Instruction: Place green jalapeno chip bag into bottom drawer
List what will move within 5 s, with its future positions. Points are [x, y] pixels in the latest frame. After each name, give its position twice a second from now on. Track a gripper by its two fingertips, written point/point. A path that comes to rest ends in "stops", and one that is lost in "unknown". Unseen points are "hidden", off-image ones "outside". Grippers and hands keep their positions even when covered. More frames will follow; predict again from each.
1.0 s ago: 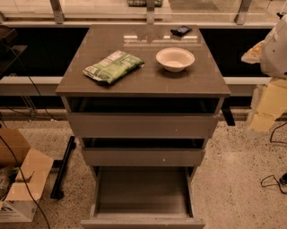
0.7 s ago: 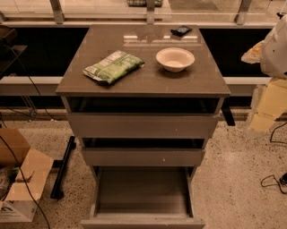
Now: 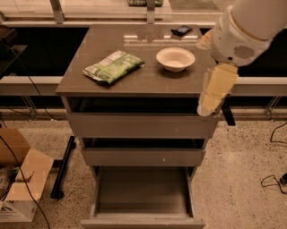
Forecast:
green jalapeno chip bag: [113, 67] [114, 67] [114, 67] [114, 67] [113, 67] [113, 67] [113, 67] [108, 68] [104, 69] [105, 67] [107, 67]
robot gripper: [204, 114]/[197, 45] [178, 103]/[172, 41] [172, 104]/[169, 43] [151, 100]/[149, 45] [135, 93]/[136, 46] [124, 90]/[127, 48] [116, 89]/[121, 53] [111, 86]/[114, 56] [109, 81]/[111, 60] [114, 76]/[112, 66] [117, 73]/[115, 67]

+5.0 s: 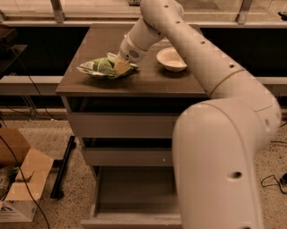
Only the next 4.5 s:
green jalapeno chip bag: [107, 67] [123, 50] [136, 54] [147, 97] [151, 133] [151, 166] [151, 177] [144, 188] [141, 200] [144, 206]
robot gripper: [117, 73]/[115, 67] [136, 58]/[134, 51] [152, 62]/[149, 54] [161, 104]/[159, 96] [163, 139]/[161, 132] [162, 171]/[159, 165] [160, 182]/[158, 176] [151, 193]/[149, 188] [147, 204]/[145, 199] [149, 209]/[148, 205]

